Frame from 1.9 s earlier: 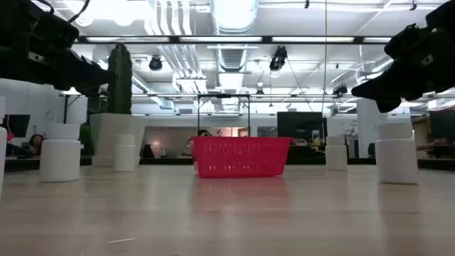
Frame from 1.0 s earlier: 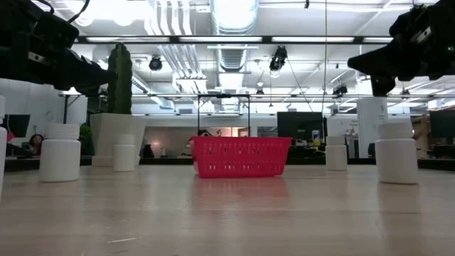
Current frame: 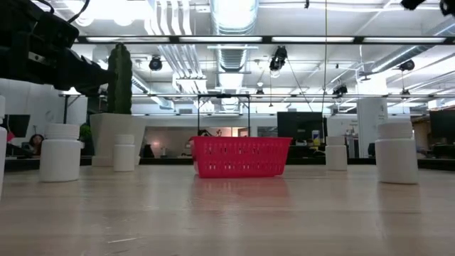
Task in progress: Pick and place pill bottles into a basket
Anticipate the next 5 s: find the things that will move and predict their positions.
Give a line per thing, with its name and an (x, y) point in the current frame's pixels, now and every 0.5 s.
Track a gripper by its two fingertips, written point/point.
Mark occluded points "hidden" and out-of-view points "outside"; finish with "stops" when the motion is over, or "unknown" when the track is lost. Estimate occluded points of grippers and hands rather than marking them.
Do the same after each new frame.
robot's right gripper: outside outside outside outside outside outside outside (409, 31)/(409, 31) (399, 62)/(399, 62) (385, 73)/(385, 73) (401, 90)/(394, 91)

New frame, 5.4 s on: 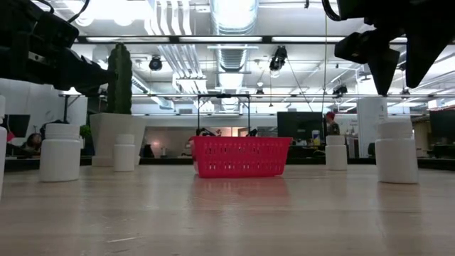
white pill bottle: (396, 153) (396, 153) (396, 153) (396, 153) (396, 153) (394, 153) (382, 146) (355, 131) (314, 109) (272, 86) (266, 102)
robot's right gripper: (410, 87)/(384, 94) (406, 87)/(371, 96) (410, 124)/(372, 127) (413, 124)/(375, 127) (415, 137)/(379, 138) (409, 139)/(379, 139) (404, 138)/(380, 138) (360, 110)/(342, 112) (309, 72)/(299, 76) (279, 77)/(271, 80) (262, 96)/(255, 98)

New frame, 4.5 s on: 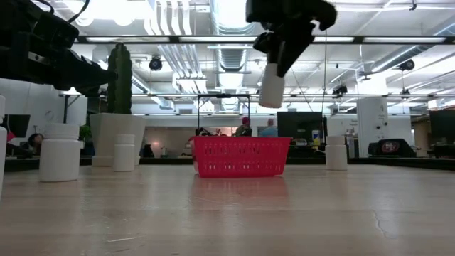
white pill bottle: (272, 86) (266, 102) (260, 119) (256, 130) (257, 132) (257, 135) (256, 141) (252, 152) stops
robot's right gripper: (279, 77)/(271, 80) (262, 96)/(255, 98) (262, 111)/(255, 112) (261, 119)/(255, 119) (263, 121)/(256, 121) (265, 128)/(258, 128) (264, 129)/(256, 128) (265, 129)/(257, 128) (256, 119)/(249, 120) (234, 105)/(225, 107) (223, 123)/(216, 124)

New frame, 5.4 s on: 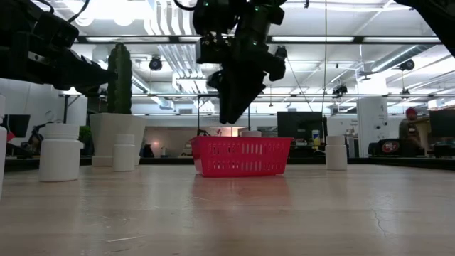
robot's right gripper: (232, 121)/(225, 122) (241, 127)/(233, 128) (243, 128)/(236, 129) (249, 130)/(241, 130) (257, 131)/(249, 131) (259, 131)/(251, 131) (258, 131)/(250, 131) (249, 127)/(241, 128) (254, 100)/(246, 104) (300, 90)/(291, 95) (329, 97)/(321, 101)

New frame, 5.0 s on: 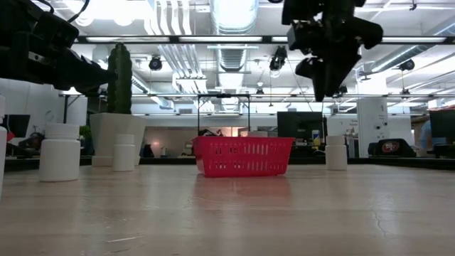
white pill bottle: (336, 154) (336, 154) (336, 154) (336, 154) (336, 154) (336, 154) (337, 153) (338, 153) (320, 124) (298, 97) (284, 101)
robot's right gripper: (329, 97)/(321, 101) (339, 114)/(329, 117) (338, 122)/(325, 124) (336, 133)/(324, 133) (337, 140)/(326, 139) (337, 141)/(327, 141) (337, 145)/(328, 144) (337, 144)/(331, 144) (320, 113)/(314, 115) (301, 76)/(294, 80) (280, 89)/(272, 92)

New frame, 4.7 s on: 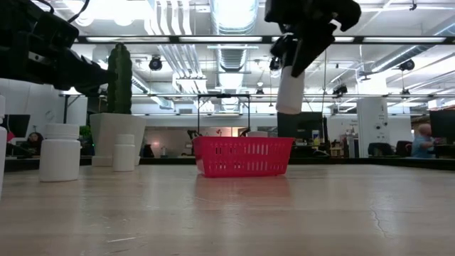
white pill bottle: (291, 90) (279, 108) (273, 119) (272, 131) (272, 137) (272, 138) (273, 139) (269, 146) (263, 151) stops
robot's right gripper: (293, 77)/(285, 82) (275, 98)/(268, 101) (274, 106)/(267, 107) (272, 120)/(265, 120) (272, 123)/(264, 124) (273, 124)/(264, 125) (278, 125)/(267, 126) (277, 125)/(267, 126) (259, 118)/(250, 118) (243, 113)/(236, 113) (235, 112)/(229, 113)

